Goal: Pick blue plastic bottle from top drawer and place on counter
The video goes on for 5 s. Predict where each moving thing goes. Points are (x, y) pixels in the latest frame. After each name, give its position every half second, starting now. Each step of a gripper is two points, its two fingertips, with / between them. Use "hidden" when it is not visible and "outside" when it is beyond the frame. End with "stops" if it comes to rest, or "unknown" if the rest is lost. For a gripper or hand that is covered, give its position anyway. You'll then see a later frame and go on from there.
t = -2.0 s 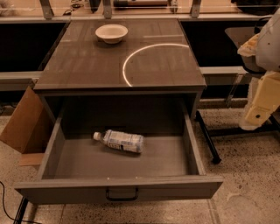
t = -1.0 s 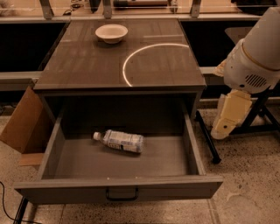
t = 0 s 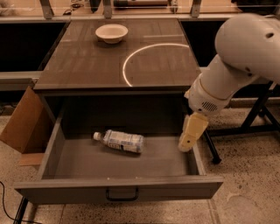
robot gripper with yellow fingers: (183, 149)/(182, 138) (172, 153)/(172, 140) (170, 152)/(171, 139) (159, 152)/(161, 139) (144, 154)/(147, 140) (131, 156)/(135, 141) (119, 159)/(123, 143) (118, 159)/(123, 143) (117, 158)/(122, 142) (117, 157)/(121, 141) (119, 154)/(122, 142)

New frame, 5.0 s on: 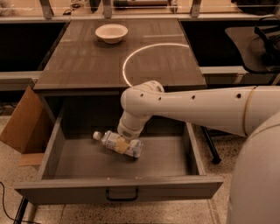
clear plastic bottle with blue label: (119, 143) (124, 134) (128, 128) (131, 123) (138, 110) (145, 83) (147, 66) (145, 57) (145, 56) (145, 57) (140, 57)
robot gripper with yellow fingers: (119, 154)/(122, 142) (124, 145)/(128, 135) (129, 140)/(132, 130) (133, 136)/(135, 125) (140, 123)/(142, 112) (148, 96)/(149, 85) (149, 80)/(151, 69) (147, 69)/(149, 59) (146, 67)/(148, 57) (145, 67)/(148, 57) (139, 68)/(143, 57)

